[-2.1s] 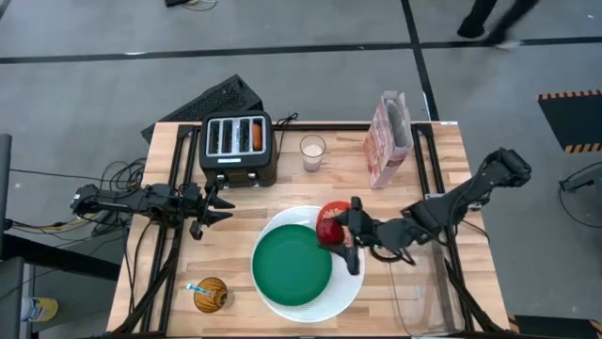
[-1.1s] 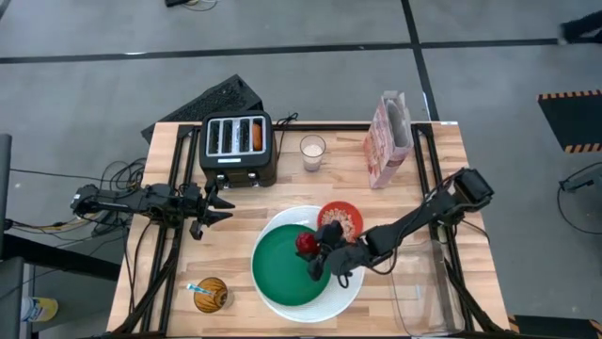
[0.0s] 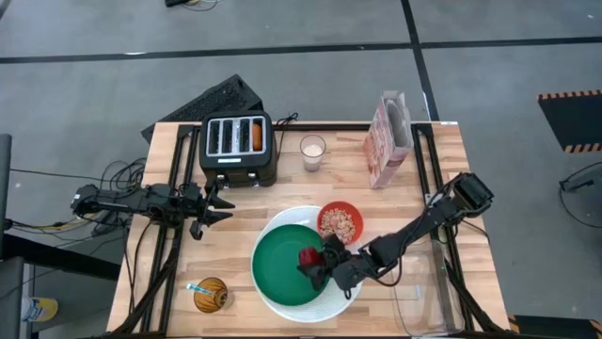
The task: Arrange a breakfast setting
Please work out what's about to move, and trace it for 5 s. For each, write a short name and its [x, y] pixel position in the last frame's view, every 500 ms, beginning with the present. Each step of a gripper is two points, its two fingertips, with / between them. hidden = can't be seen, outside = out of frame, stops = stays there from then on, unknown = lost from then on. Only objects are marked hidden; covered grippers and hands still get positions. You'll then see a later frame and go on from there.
red apple: [310, 257] [314, 263] [317, 264] [318, 261] [317, 260] [315, 266] stops
robot's right gripper: [299, 269]/[309, 259] [302, 275]/[313, 267] [305, 273]/[317, 267] [304, 266]/[319, 261] [305, 264]/[320, 260] [305, 263]/[322, 259] [304, 265]/[320, 261] [304, 261]/[316, 250] [328, 235]/[333, 214] [367, 224]/[366, 203] [388, 226]/[381, 204]

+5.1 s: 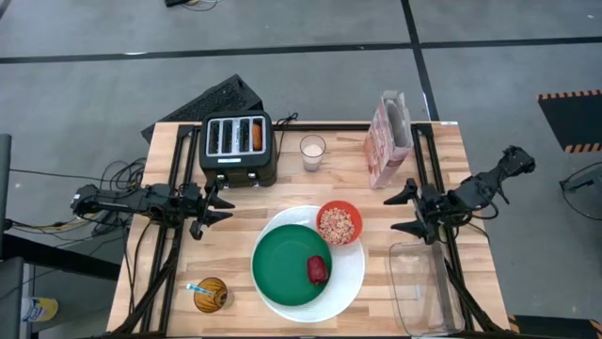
robot's left gripper: [235, 208]/[233, 215] [235, 208]/[233, 215] [235, 208]/[233, 215] [235, 208]/[233, 215] [235, 208]/[233, 215] [235, 208]/[233, 215] [235, 208]/[233, 214] [235, 199]/[234, 205] [225, 173]/[226, 179] [228, 148]/[232, 152] [241, 129]/[248, 130]
robot's right gripper: [391, 226]/[384, 203] [396, 230]/[386, 207] [394, 235]/[385, 212] [391, 239]/[382, 217] stops

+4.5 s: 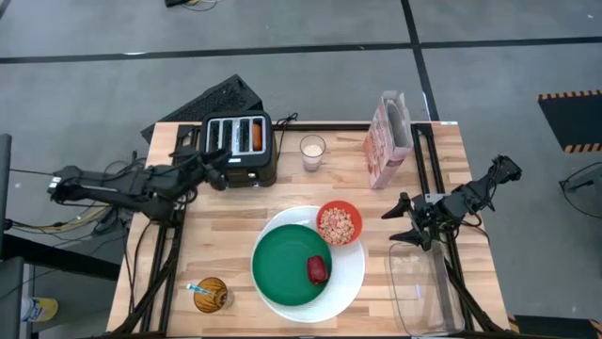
robot's left gripper: [228, 148]/[232, 152] [241, 129]/[248, 130] [253, 125]/[260, 125] [253, 121]/[262, 122] [250, 127]/[259, 128] [252, 131]/[261, 132] [253, 131]/[259, 131] [257, 131]/[258, 131] [258, 128]/[259, 129] [254, 120]/[255, 120] [253, 120]/[254, 120]

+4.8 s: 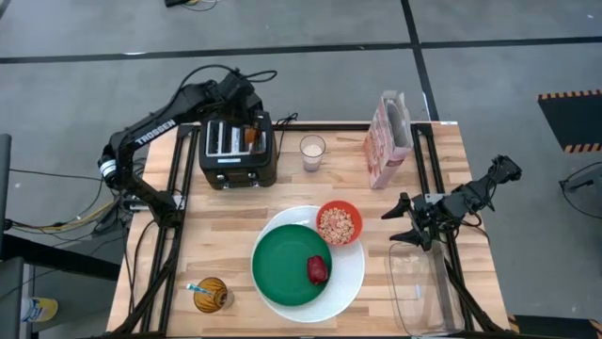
bagel half: [251, 132] [256, 143] [261, 154] [267, 181] [276, 210] [281, 228] [283, 239] [284, 247] stops
robot's left gripper: [252, 119]/[253, 119] [255, 125]/[256, 125] [257, 146]/[258, 147] [262, 183]/[263, 184] [275, 213]/[276, 214] [281, 233]/[281, 234] [278, 246]/[278, 247] [283, 254]/[283, 256] [283, 256]/[283, 258] [285, 255]/[283, 262] [288, 254]/[285, 266]

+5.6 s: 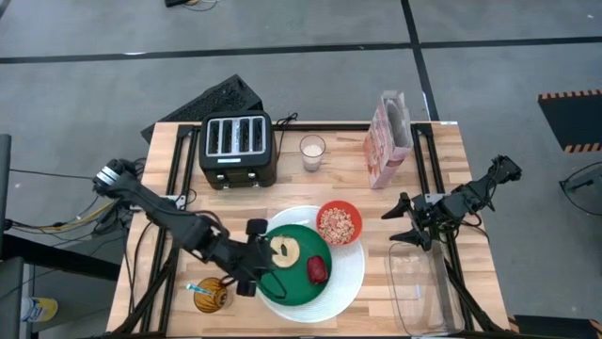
amber glass: [212, 295] [212, 295] [212, 295] [212, 295] [212, 295] [212, 295] [210, 297] [209, 300] [209, 305] [212, 312] [214, 313]
robot's left gripper: [278, 255]/[276, 269] [245, 258]/[240, 274] [207, 263]/[201, 279] [194, 271]/[188, 287] [197, 281]/[191, 295] [201, 282]/[195, 296] [203, 283]/[197, 296] [201, 289]/[199, 293] [203, 287]/[201, 292] [200, 290]/[198, 295] [192, 284]/[190, 289]

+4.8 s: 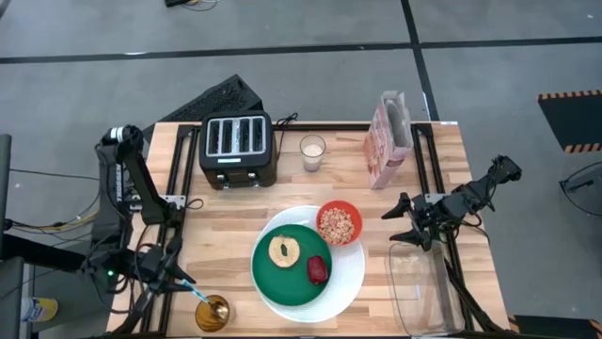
spoon with blue handle: [204, 299] [199, 293] [225, 265] [248, 235] [261, 216] [272, 210] [287, 203] [304, 197] stops
robot's left gripper: [196, 285]/[194, 290] [187, 278]/[185, 283] [209, 253]/[208, 258] [229, 221]/[229, 226] [241, 198]/[241, 203] [248, 190]/[249, 194] [270, 189]/[271, 193] [285, 185]/[287, 189] [288, 180]/[289, 185] [287, 180]/[289, 184] [290, 188]/[291, 192]
robot's right gripper: [390, 238]/[382, 218] [390, 238]/[382, 218] [390, 238]/[382, 218] [390, 238]/[382, 218] [390, 238]/[382, 218] [387, 214]/[381, 206] [393, 195]/[382, 200] [383, 197]/[373, 205] [369, 207]/[361, 216] [343, 211]/[338, 223] [309, 207]/[302, 221]

